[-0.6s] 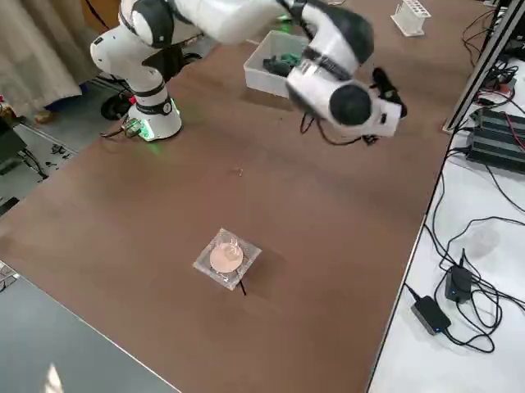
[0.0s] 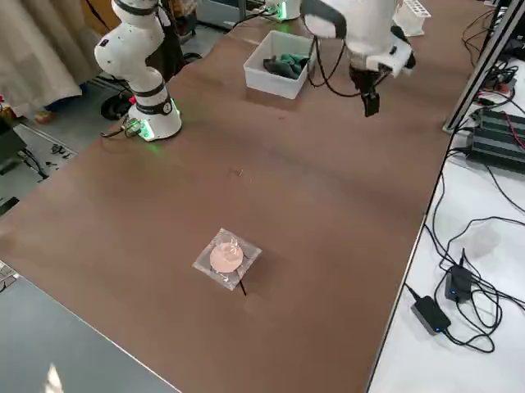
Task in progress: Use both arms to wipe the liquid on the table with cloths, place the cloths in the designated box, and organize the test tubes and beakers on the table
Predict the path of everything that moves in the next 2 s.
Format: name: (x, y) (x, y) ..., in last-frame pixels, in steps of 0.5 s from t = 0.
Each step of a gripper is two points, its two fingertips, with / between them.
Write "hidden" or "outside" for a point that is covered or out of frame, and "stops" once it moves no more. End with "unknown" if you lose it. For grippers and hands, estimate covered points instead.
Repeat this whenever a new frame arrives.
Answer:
robot's right gripper: (368, 113)/(358, 88) (336, 85)/(336, 63) (310, 52)/(318, 32) (308, 53)/(319, 35) (307, 55)/(318, 36)

